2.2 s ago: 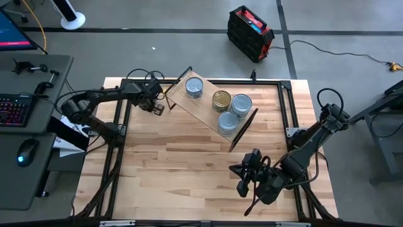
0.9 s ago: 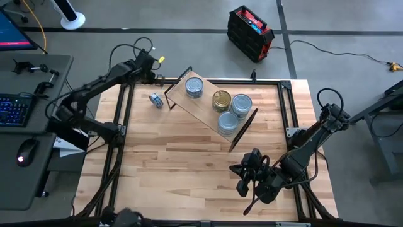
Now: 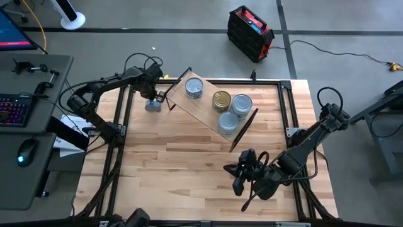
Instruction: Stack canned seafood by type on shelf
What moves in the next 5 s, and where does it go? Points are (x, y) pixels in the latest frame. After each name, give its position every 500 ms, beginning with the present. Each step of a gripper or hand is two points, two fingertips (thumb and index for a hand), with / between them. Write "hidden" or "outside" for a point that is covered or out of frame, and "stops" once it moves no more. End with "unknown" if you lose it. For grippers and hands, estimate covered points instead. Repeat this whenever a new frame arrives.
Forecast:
small blue and silver can: (153, 106) (152, 117) (152, 129) (150, 146) (150, 152) (149, 154) hidden hidden (147, 166) hidden hidden
robot's left gripper: (153, 98)/(153, 98) (151, 110)/(151, 110) (151, 122)/(151, 122) (153, 141)/(153, 141) (155, 136)/(155, 136) (147, 144)/(147, 149) (153, 146)/(147, 156) (151, 144)/(145, 153) (149, 149)/(145, 158) (142, 167)/(142, 171) (146, 163)/(146, 163)
robot's right gripper: (224, 168)/(224, 168) (224, 168)/(224, 168) (224, 170)/(224, 170) (224, 169)/(224, 169) (225, 168)/(225, 168) (225, 168)/(225, 168) (226, 167)/(226, 167) (227, 167)/(227, 167) (227, 167)/(227, 167) (224, 159)/(224, 159) (221, 153)/(221, 153)

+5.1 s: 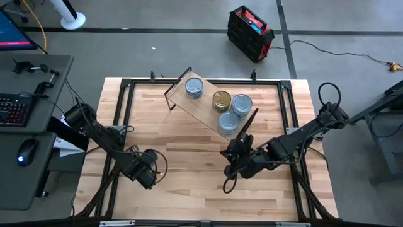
robot's left gripper: (146, 163)/(146, 163) (176, 171)/(176, 171) (193, 175)/(193, 175) (180, 173)/(180, 173) (179, 171)/(179, 171) (180, 176)/(180, 176) stops
robot's right gripper: (221, 153)/(221, 153) (222, 165)/(222, 165) (217, 175)/(217, 175) (199, 185)/(199, 185) (197, 175)/(197, 175) (198, 175)/(198, 175) (198, 175)/(198, 175) (198, 175)/(198, 175) (197, 174)/(197, 174) (194, 182)/(194, 182) (185, 180)/(185, 180)

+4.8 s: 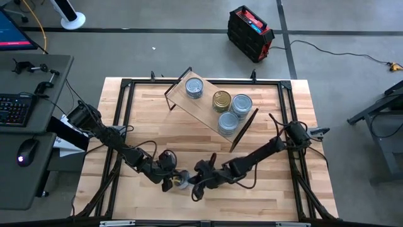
small blue and silver can: (183, 180) (183, 181) (184, 181) (184, 182) (184, 182) (185, 181) (186, 181) (187, 180) (190, 182) (194, 184) (194, 174)
robot's left gripper: (179, 175)/(179, 175) (183, 173)/(183, 173) (177, 181)/(177, 181) (177, 177)/(177, 177) (178, 180)/(178, 180) (178, 179)/(178, 179) (185, 177)/(185, 177) (186, 176)/(186, 176) (184, 174)/(184, 174) (170, 165)/(170, 165) (169, 166)/(169, 166)
robot's right gripper: (188, 182)/(188, 182) (184, 179)/(184, 179) (194, 179)/(194, 179) (197, 182)/(197, 182) (197, 181)/(197, 181) (198, 181)/(198, 181) (197, 179)/(197, 179) (189, 182)/(189, 182) (183, 170)/(183, 170) (182, 178)/(183, 175) (194, 191)/(199, 176)

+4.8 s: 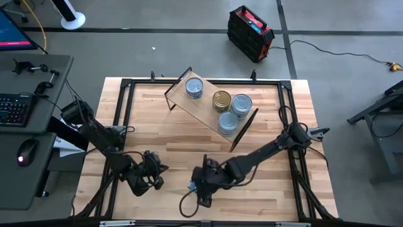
small blue and silver can: (196, 185) (190, 158) (184, 130) (179, 102) (188, 92) (193, 86) stops
robot's left gripper: (168, 168)/(168, 168) (170, 163)/(170, 163) (168, 158)/(168, 158) (166, 149)/(166, 149) (170, 152)/(170, 152) (177, 155)/(177, 155) (177, 157)/(177, 157) (176, 153)/(176, 153) (179, 132)/(179, 132) (164, 132)/(164, 132) (163, 132)/(163, 132)
robot's right gripper: (195, 191)/(198, 179) (195, 198)/(201, 183) (191, 187)/(193, 182) (180, 111)/(182, 106) (193, 86)/(194, 81) (195, 89)/(194, 83) (195, 93)/(194, 81) (190, 104)/(191, 92) (220, 148)/(220, 148) (234, 155)/(234, 155) (222, 168)/(222, 168)

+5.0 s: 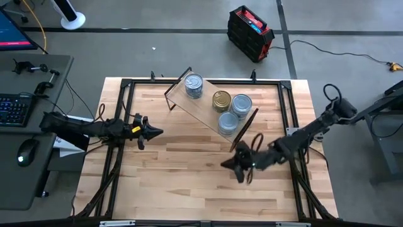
robot's right gripper: (222, 168)/(222, 168) (247, 150)/(247, 150) (250, 135)/(250, 135) (252, 134)/(252, 134) (254, 136)/(254, 136) (254, 135)/(254, 135) (253, 130)/(253, 130) stops

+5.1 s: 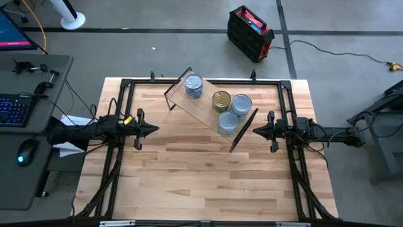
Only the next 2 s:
human hand: outside (0, 188)/(4, 183) (5, 176)/(12, 167) (10, 163)/(19, 152) (13, 156)/(23, 143)

